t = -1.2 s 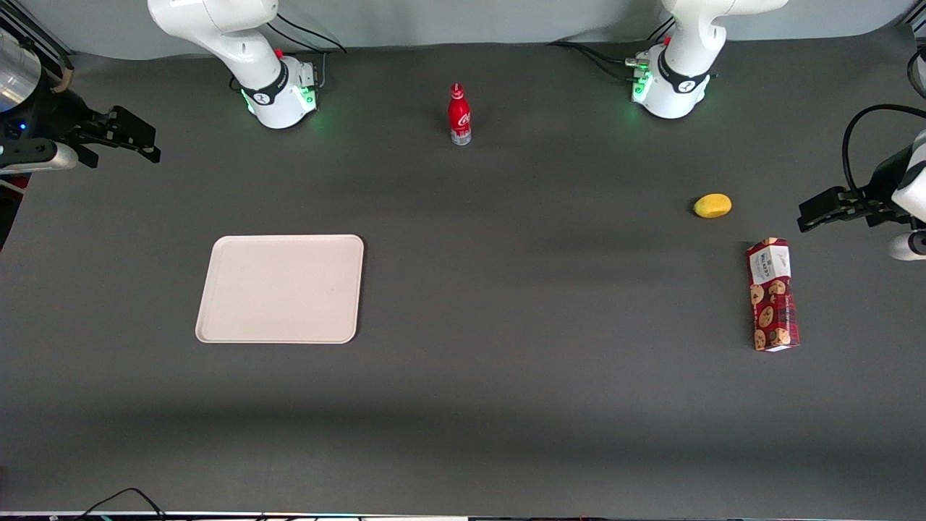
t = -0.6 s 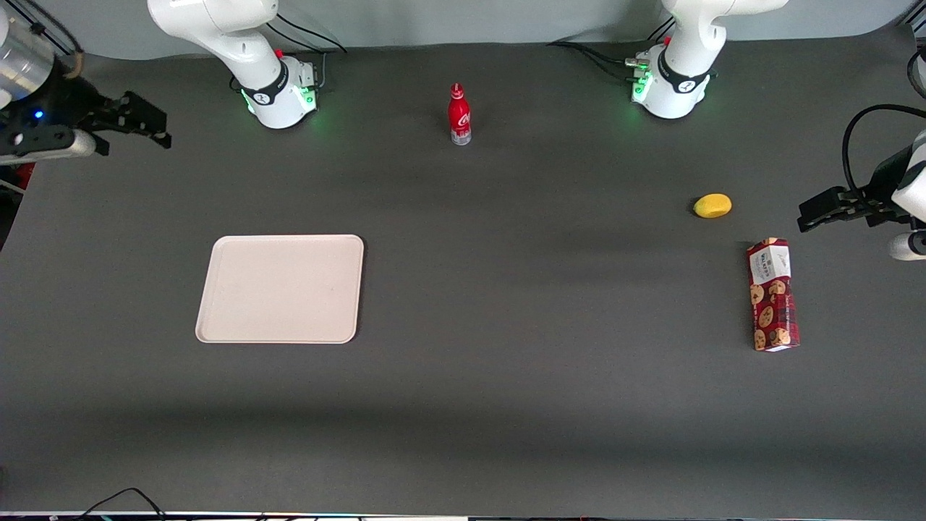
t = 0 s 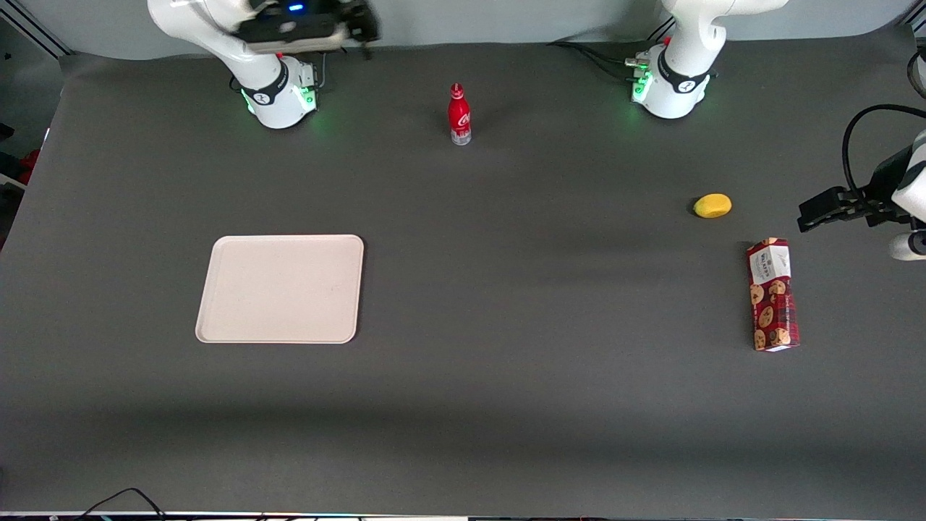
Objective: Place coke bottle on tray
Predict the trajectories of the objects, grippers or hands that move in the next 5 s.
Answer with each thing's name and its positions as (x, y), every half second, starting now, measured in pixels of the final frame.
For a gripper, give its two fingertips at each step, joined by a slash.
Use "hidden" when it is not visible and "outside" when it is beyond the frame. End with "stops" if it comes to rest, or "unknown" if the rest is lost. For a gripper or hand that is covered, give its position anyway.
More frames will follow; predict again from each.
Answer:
red coke bottle: (459, 116) (459, 116) (459, 116) (459, 116) (459, 116) (459, 116) (459, 116) (459, 113) (463, 96) (423, 95) (343, 122)
gripper: (318, 57)/(373, 53) (428, 63)/(472, 66) (443, 76)/(481, 80) (437, 81)/(474, 87) (439, 90)/(475, 97) (443, 90)/(473, 95) (453, 91)/(467, 93) (454, 89)/(466, 91) (459, 66)/(473, 68) (416, 56)/(433, 58) (328, 91)/(347, 89)

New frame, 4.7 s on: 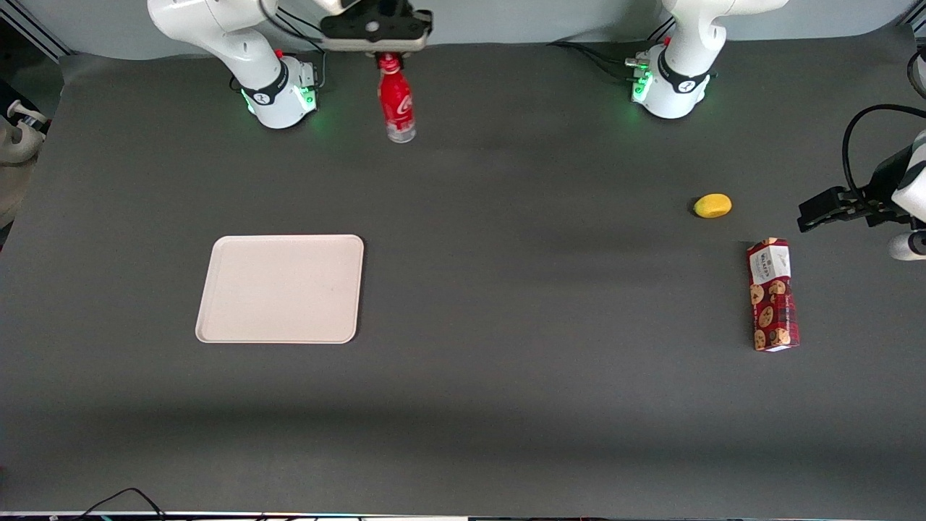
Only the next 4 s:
red coke bottle: (395, 98) (301, 140) (228, 187) (210, 242) (211, 274) (213, 284) stops
gripper: (378, 64)/(397, 64) (278, 111)/(297, 107) (186, 166)/(204, 160) (178, 231)/(193, 224) (181, 260)/(195, 253) (184, 270)/(198, 263) (172, 276)/(204, 261) (138, 239)/(185, 220) (99, 167)/(154, 158)

